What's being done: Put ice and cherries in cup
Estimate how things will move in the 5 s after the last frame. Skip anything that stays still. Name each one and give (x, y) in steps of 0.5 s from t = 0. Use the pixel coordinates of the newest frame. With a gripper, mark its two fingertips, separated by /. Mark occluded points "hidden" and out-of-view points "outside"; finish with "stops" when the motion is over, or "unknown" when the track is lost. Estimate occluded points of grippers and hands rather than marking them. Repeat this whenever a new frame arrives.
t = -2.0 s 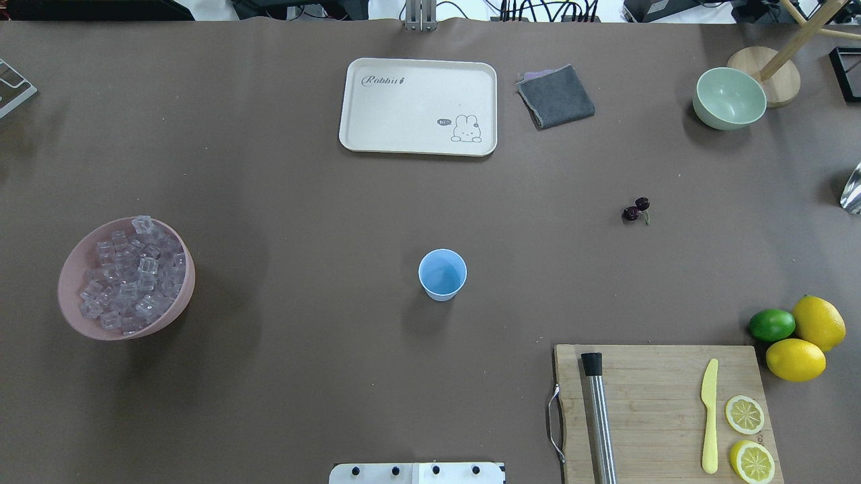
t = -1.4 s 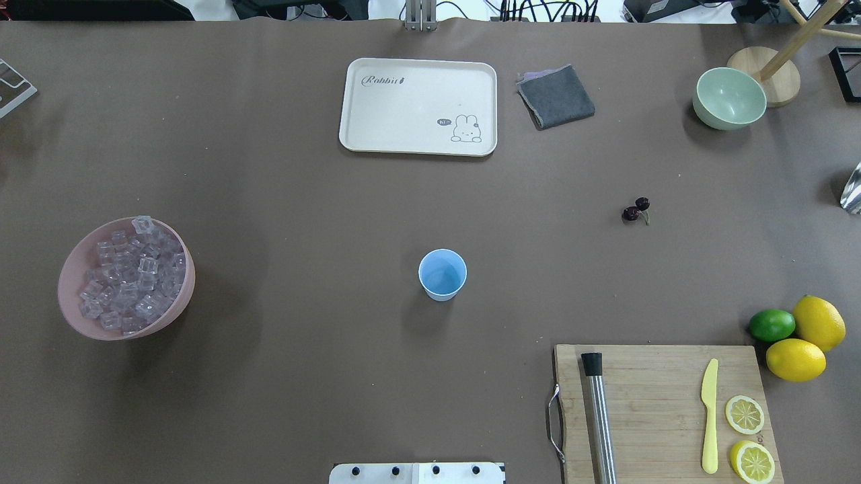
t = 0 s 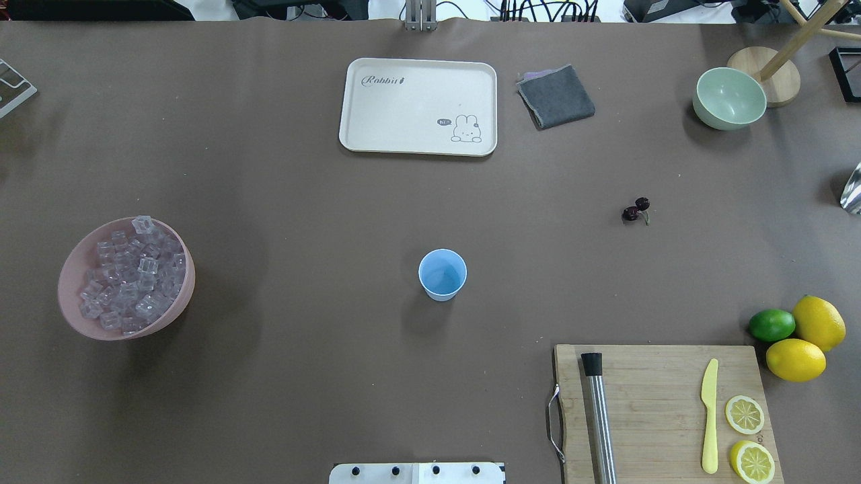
robot's left gripper: outside outside outside outside outside (27, 116)/(78, 123) (83, 161)/(134, 167) (101, 199)/(150, 206) (115, 219)/(161, 227) (123, 222)/(158, 228) (122, 223)/(157, 230)

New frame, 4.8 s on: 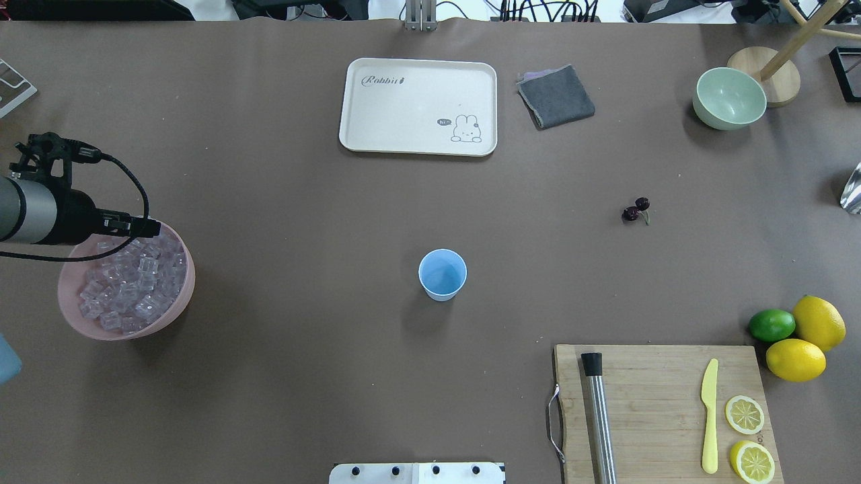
clear ice cube: (143, 225) (143, 225) (143, 225) (142, 224) (140, 222) (137, 217) (143, 199) (207, 193) (369, 231) (415, 250) (425, 260)
robot's left gripper: (123, 223)/(158, 229) (122, 224)/(156, 230) (124, 224)/(156, 230) (123, 224)/(156, 230) (135, 225)/(150, 228) (131, 222)/(144, 224) (136, 200)/(149, 203) (262, 190)/(274, 190) (383, 236)/(396, 237) (410, 253)/(424, 254) (425, 266)/(439, 268)

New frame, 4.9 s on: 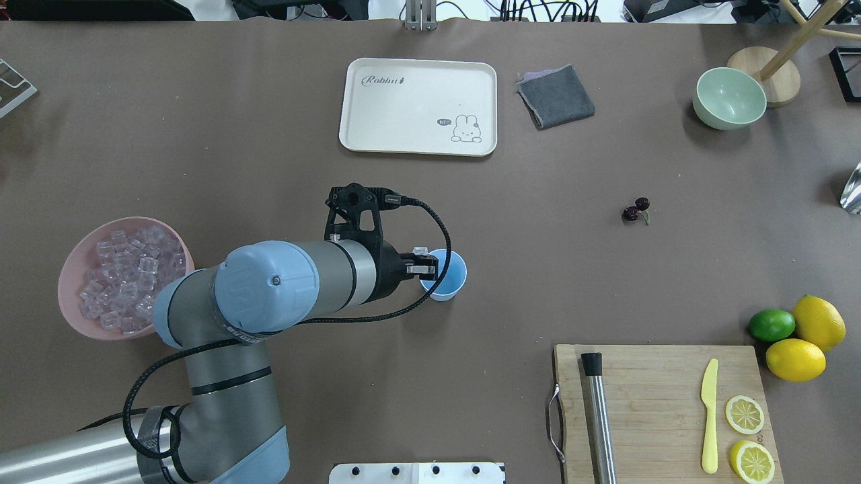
clear ice cube: (422, 258) (441, 274) (436, 281) stops
robot's left gripper: (422, 264)/(436, 266) (436, 275)/(450, 276) (439, 270)/(462, 271) (419, 263)/(473, 265) (358, 231)/(415, 236) (213, 199)/(270, 201) (112, 204)/(172, 200) (73, 218)/(132, 201) (90, 260)/(146, 239) (114, 282)/(167, 263) (126, 283)/(168, 268)

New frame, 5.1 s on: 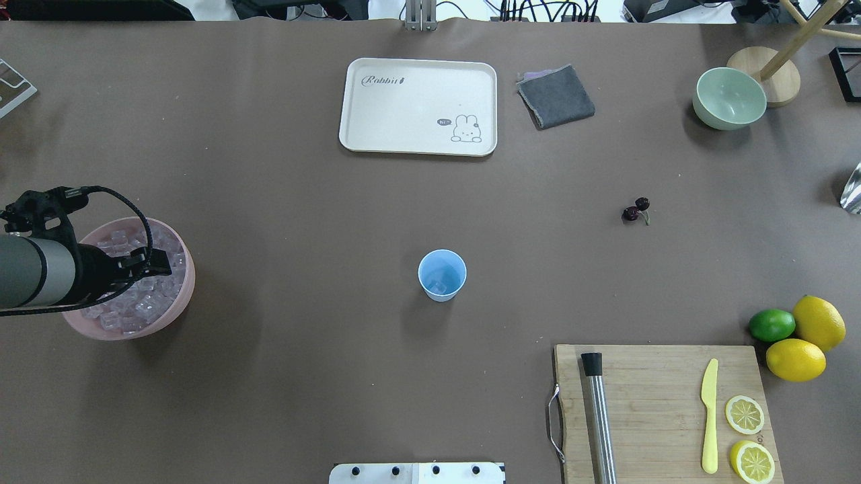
clear ice cube: (149, 305) (149, 305) (149, 305) (149, 305) (149, 305) (149, 305) (149, 305) (149, 305) (149, 305) (141, 294) (131, 281)
robot's left gripper: (126, 283)/(167, 268) (118, 287)/(158, 274) (120, 295)/(159, 282) (123, 302)/(163, 289) (126, 302)/(163, 290) (129, 306)/(165, 294) (132, 309)/(168, 297) (131, 309)/(168, 298) (133, 308)/(161, 300) (142, 307)/(157, 303) (123, 286)/(137, 282)

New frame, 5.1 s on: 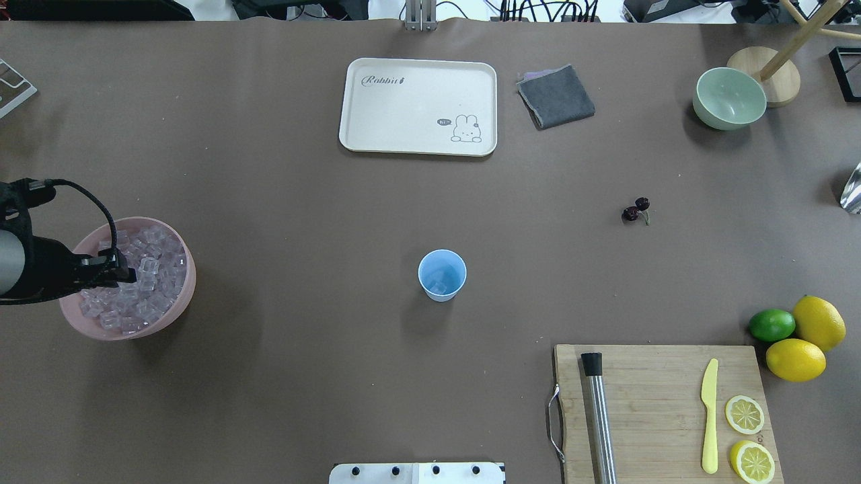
clear ice cube: (129, 278) (149, 233) (218, 195) (351, 201) (391, 222) (420, 244) (441, 264) (445, 278) stops
robot's left gripper: (120, 280)/(134, 276) (149, 226)/(162, 221) (268, 192)/(281, 187) (365, 213)/(378, 208) (405, 250)/(418, 246) (423, 259)/(436, 255) (427, 261)/(449, 254) (402, 259)/(452, 247) (313, 204)/(364, 197) (169, 201)/(221, 198) (91, 233)/(144, 234)

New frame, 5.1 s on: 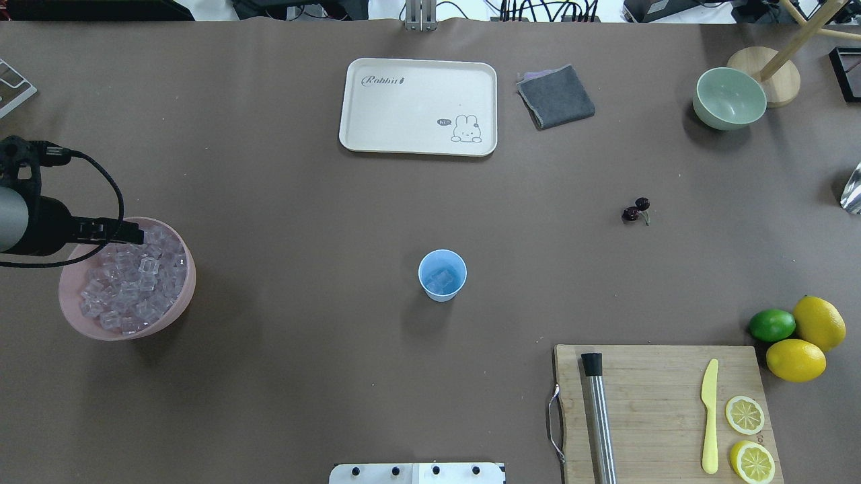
clear ice cube: (148, 265) (148, 265) (148, 265) (148, 265) (148, 265) (148, 264) (146, 262) (125, 239) (106, 195) (153, 159) (261, 161)
robot's left gripper: (89, 236)/(142, 237) (94, 244)/(144, 245) (107, 258)/(156, 261) (121, 266)/(157, 269) (125, 266)/(159, 268) (131, 265)/(162, 267) (140, 264)/(153, 265) (120, 244)/(132, 244) (75, 196)/(88, 195) (142, 151)/(153, 148) (272, 164)/(284, 161)

